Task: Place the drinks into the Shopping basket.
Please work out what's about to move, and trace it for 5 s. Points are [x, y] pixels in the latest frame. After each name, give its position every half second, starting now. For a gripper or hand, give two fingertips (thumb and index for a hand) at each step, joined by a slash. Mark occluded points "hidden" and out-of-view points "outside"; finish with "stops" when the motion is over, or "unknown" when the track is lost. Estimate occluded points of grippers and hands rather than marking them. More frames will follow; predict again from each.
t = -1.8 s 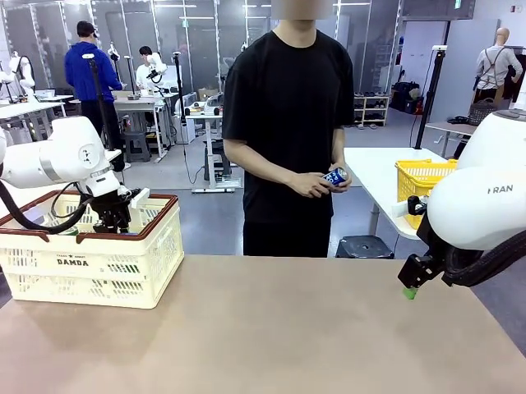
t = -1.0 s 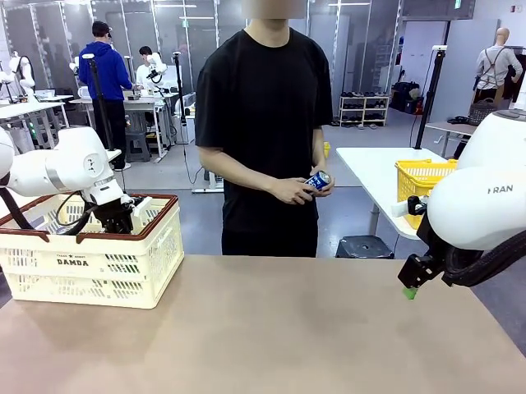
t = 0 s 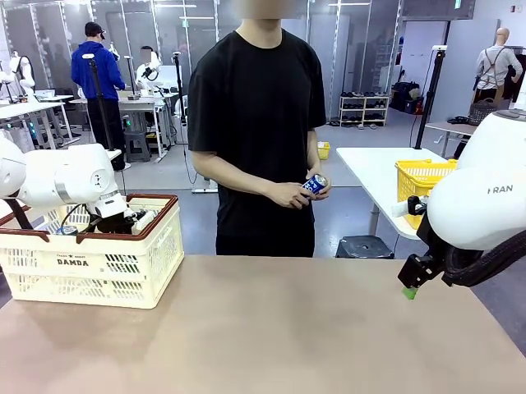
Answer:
blue Pocari Sweat can: [311, 186] [310, 187] [309, 187] [306, 197] [302, 206] [299, 216] [280, 262] [261, 308] [259, 316] stops
hand on the left: [302, 185]/[315, 197] [300, 186]/[313, 199] [299, 186]/[312, 199] [298, 193]/[307, 208] [298, 200]/[302, 217] [297, 207]/[297, 226] [284, 236]/[289, 251] [272, 265]/[282, 277] [278, 241]/[283, 249] [267, 243]/[267, 250] [256, 243]/[252, 250]
hand on the right: [308, 176]/[316, 196] [306, 176]/[314, 198] [305, 176]/[314, 198] [307, 190]/[315, 208] [310, 203]/[316, 219] [312, 216]/[316, 229] [312, 211]/[313, 222] [311, 206]/[310, 215] [324, 208]/[325, 216] [329, 213]/[330, 220] [330, 217]/[331, 223]
robot's left gripper: [120, 268]/[128, 258] [118, 270]/[130, 256] [117, 269]/[132, 253] [116, 269]/[131, 253] [116, 269]/[131, 253] [117, 263]/[131, 247] [107, 248]/[123, 231] [90, 223]/[110, 203] [78, 229]/[106, 207] [69, 265]/[106, 242] [70, 269]/[108, 246]

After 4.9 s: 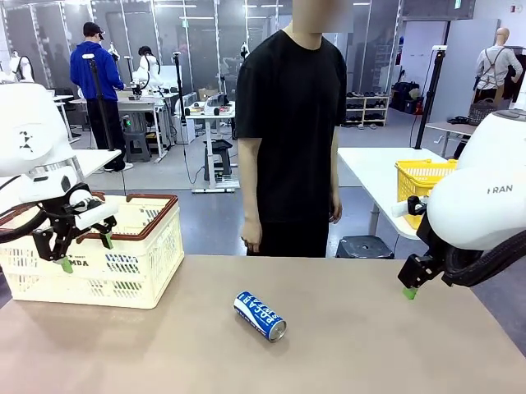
hand on the left: [259, 244]/[256, 251] [242, 239]/[239, 247] [226, 235]/[222, 243] [209, 238]/[205, 245] [198, 239]/[194, 247] [196, 239]/[192, 247] [197, 239]/[193, 247] [200, 239]/[195, 246] [203, 238]/[198, 246] stops
hand on the right: [332, 216]/[333, 222] [321, 219]/[322, 227] [309, 222]/[310, 230] [297, 221]/[298, 229] [288, 220]/[289, 227] stops
robot's left gripper: [70, 271]/[108, 248] [72, 267]/[110, 244] [124, 243]/[161, 221] [193, 260]/[227, 244] [229, 265]/[261, 250] [235, 267]/[266, 252] [234, 270]/[265, 255] [241, 292]/[270, 274] [246, 309]/[271, 287] [246, 321]/[270, 298] [251, 324]/[271, 304]

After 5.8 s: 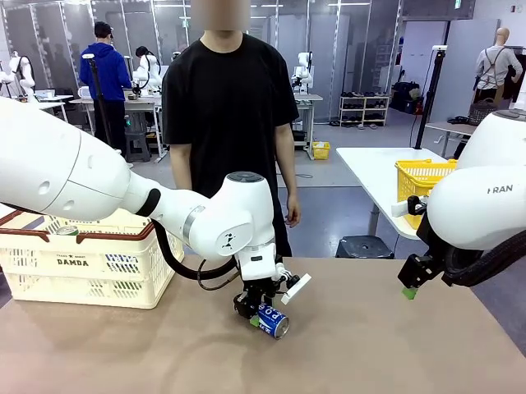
blue Pocari Sweat can: [263, 316] [269, 287] [275, 259] [276, 244] [273, 240] [271, 236] [238, 208] [145, 191] [92, 191] [93, 194] [94, 196]
robot's left gripper: [263, 316]/[266, 313] [264, 316]/[278, 302] [271, 273]/[288, 259] [264, 237]/[283, 224] [262, 237]/[282, 226] [263, 239]/[282, 227] [230, 211]/[247, 198] [138, 197]/[152, 184] [90, 199]/[101, 185] [90, 202]/[101, 188] [91, 204]/[102, 190]

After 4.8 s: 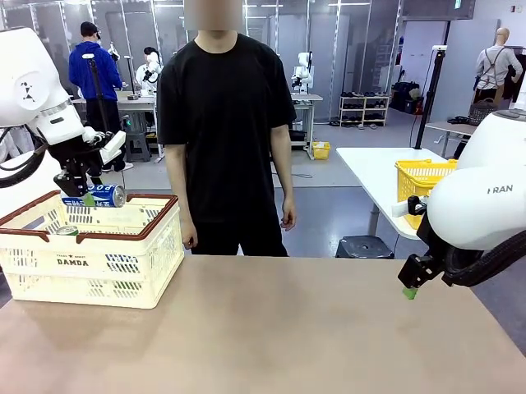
blue Pocari Sweat can: [94, 195] [94, 203] [95, 215] [99, 227] [103, 239] [107, 250] [109, 257] [111, 262] stops
robot's left gripper: [91, 203]/[102, 189] [96, 211]/[106, 198] [94, 221]/[102, 210] [99, 233]/[108, 222] [109, 247]/[117, 237] [106, 256]/[114, 246] [109, 263]/[117, 254] [110, 268]/[118, 258] [109, 268]/[119, 257] [108, 269]/[123, 254] [108, 262]/[123, 246]

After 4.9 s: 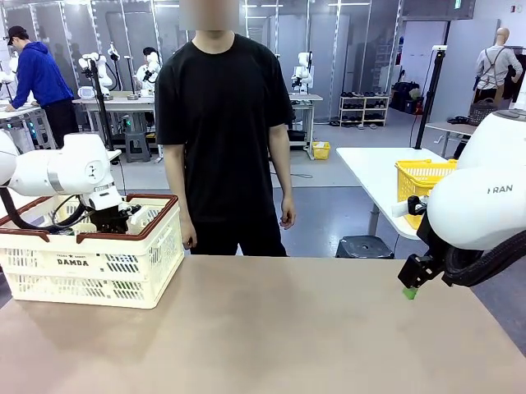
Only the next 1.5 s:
robot's left gripper: [107, 264]/[123, 248] [109, 255]/[125, 239] [111, 247]/[126, 230] [111, 243]/[126, 226]

